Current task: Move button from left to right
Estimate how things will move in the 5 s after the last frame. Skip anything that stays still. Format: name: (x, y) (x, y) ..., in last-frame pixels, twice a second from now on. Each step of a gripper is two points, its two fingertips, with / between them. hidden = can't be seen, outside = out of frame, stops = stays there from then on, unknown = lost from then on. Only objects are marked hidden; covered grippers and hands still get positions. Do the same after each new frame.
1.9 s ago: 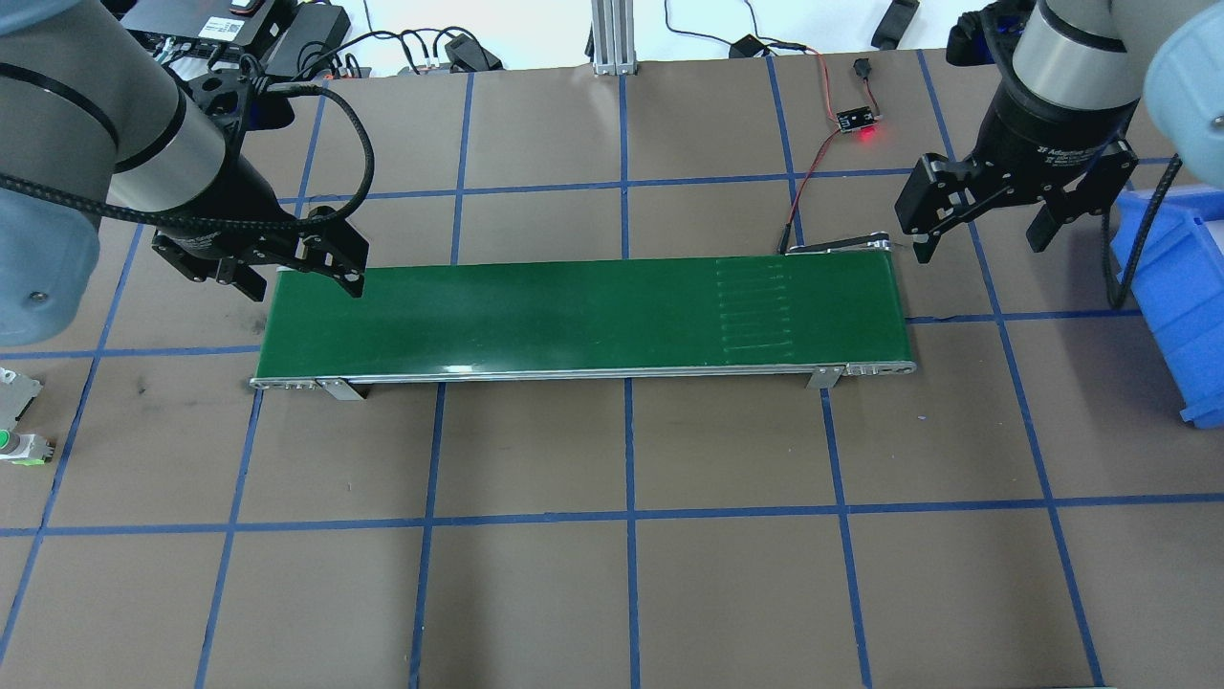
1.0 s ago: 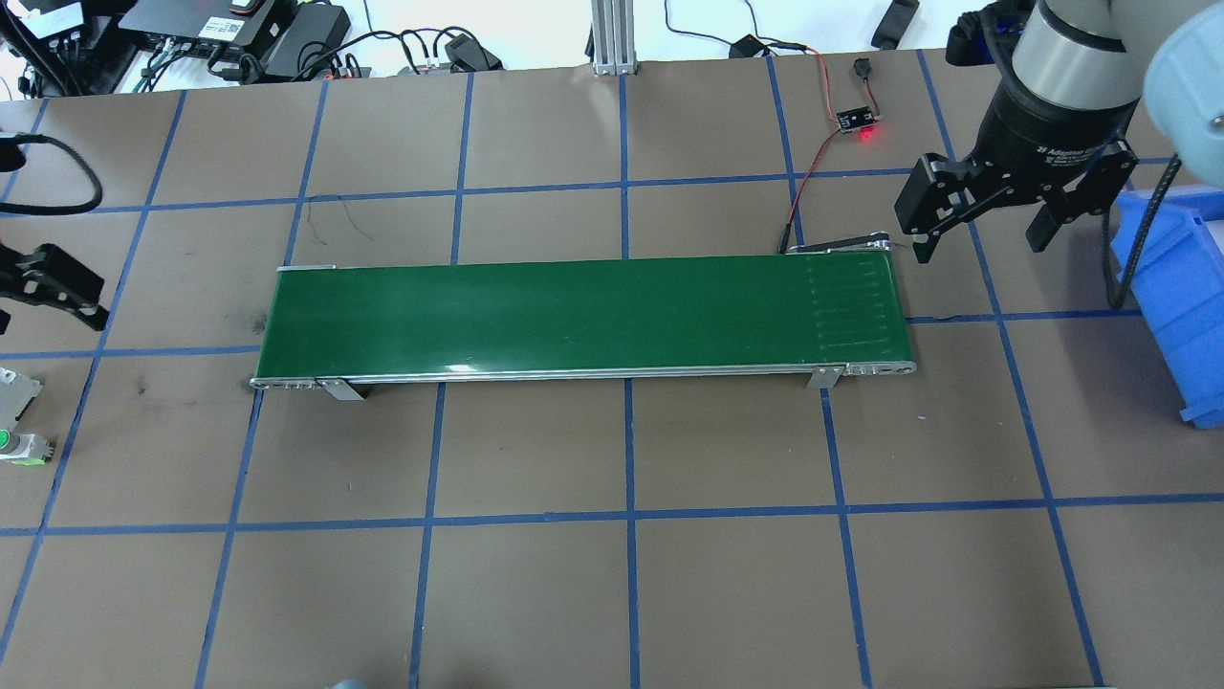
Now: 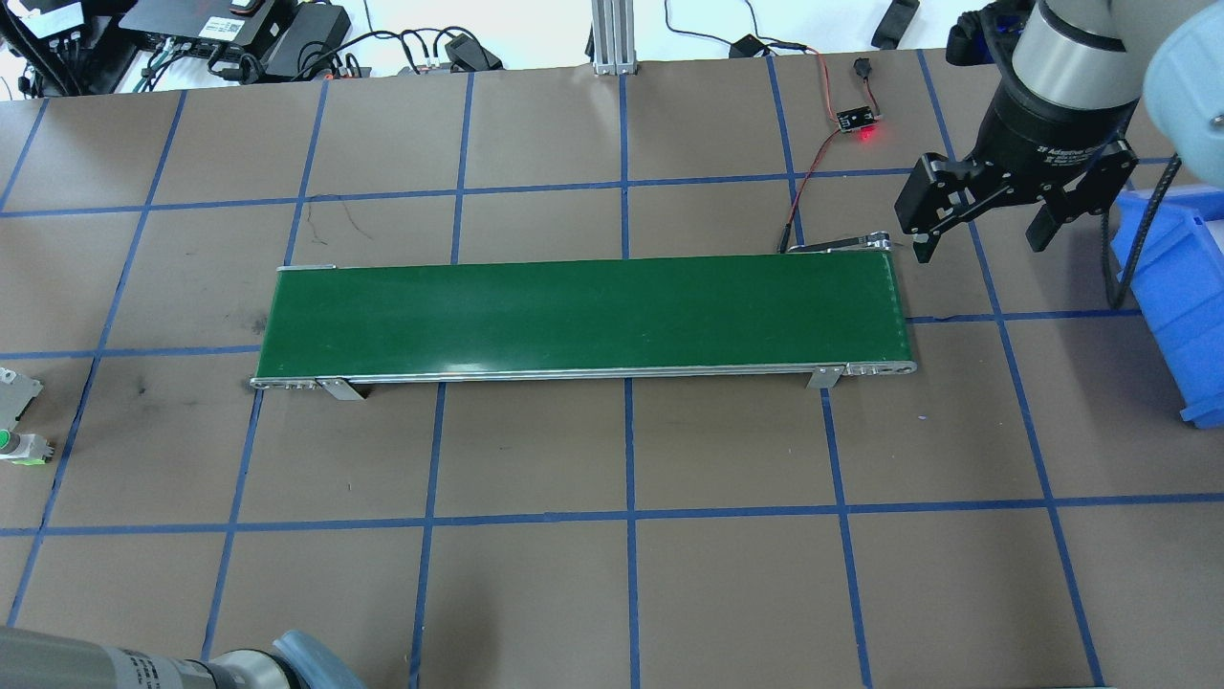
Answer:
green push button: (23, 448) (23, 448) (23, 448) (23, 448) (23, 448) (23, 448) hidden (25, 344) (185, 287) (262, 289) (272, 304)
robot's left gripper: outside outside/(8, 429) outside/(26, 431) outside/(38, 440) (19, 461)/(19, 461) (18, 459)/(18, 459) outside (58, 347)/(58, 347) (225, 297)/(225, 297) (264, 307)/(274, 308) (255, 317)/(284, 317)

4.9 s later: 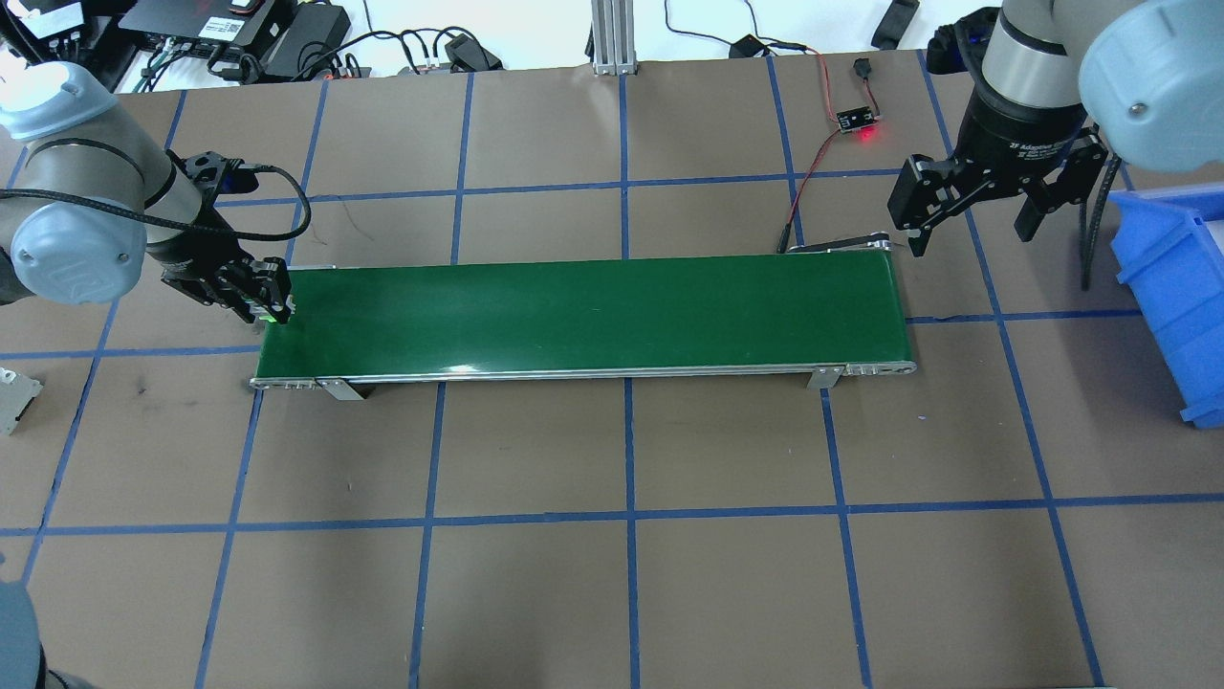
green push button: (266, 302) (288, 308) (332, 306) (381, 304) (429, 302) (469, 301) (517, 300) (567, 299) (612, 298) (650, 296) (688, 295)
robot's left gripper: (258, 316)/(281, 317) (245, 308)/(312, 309) (258, 300)/(328, 302) (253, 302)/(336, 303) (246, 319)/(333, 321) (254, 329)/(343, 335) (256, 331)/(346, 338) (253, 334)/(344, 341) stops
robot's right gripper: (919, 249)/(1020, 236) (913, 249)/(1012, 236) (907, 243)/(1006, 231) (854, 236)/(945, 233) (809, 256)/(892, 256) (791, 262)/(872, 268) (781, 259)/(860, 269) (763, 247)/(839, 261) (742, 242)/(818, 258) (705, 244)/(780, 260) (690, 251)/(762, 265)

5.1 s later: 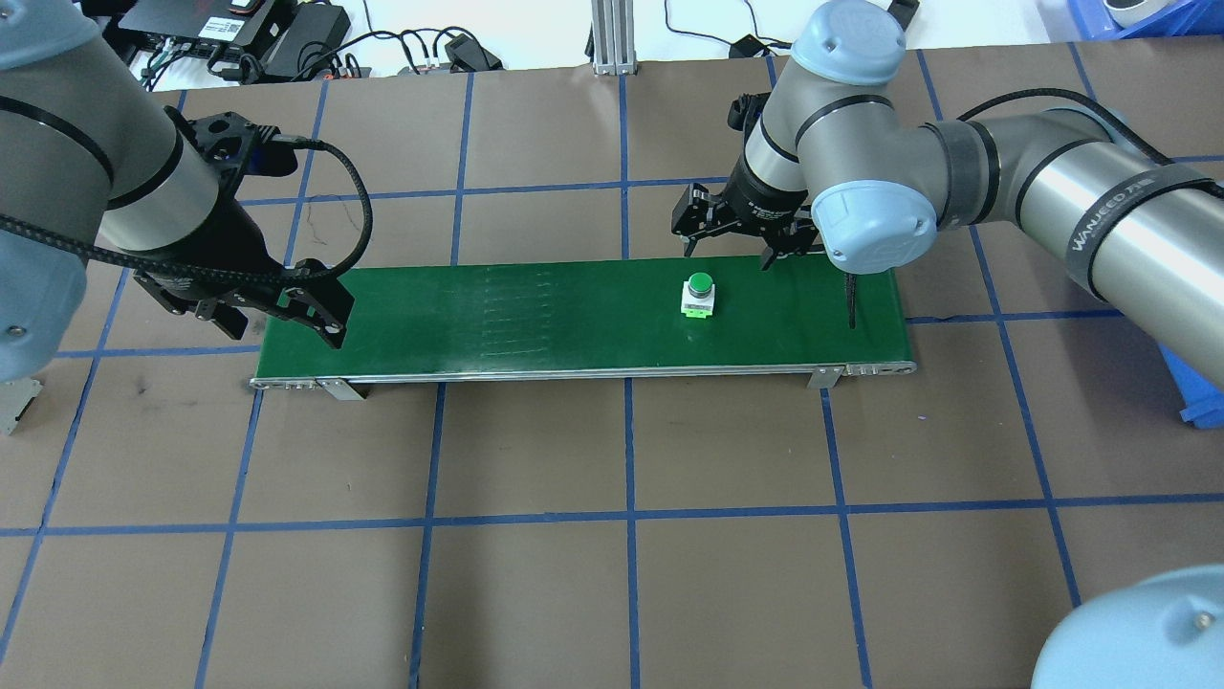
green push button: (698, 295) (751, 293) (785, 292) (843, 279) (1028, 207) hidden hidden hidden hidden hidden hidden
robot's left gripper: (244, 331)/(336, 339) (227, 333)/(320, 345) (217, 334)/(311, 346) (213, 323)/(308, 335) (224, 320)/(318, 331) (276, 321)/(364, 326) (279, 323)/(367, 329) (278, 323)/(366, 330) (264, 322)/(354, 331) (241, 315)/(333, 327) (240, 315)/(331, 326)
robot's right gripper: (689, 252)/(760, 265) (711, 277)/(783, 280) (782, 305)/(786, 305) (846, 287)/(846, 287) (1021, 213)/(1021, 213) (1208, 202)/(1208, 202) outside outside outside outside (1189, 184)/outside

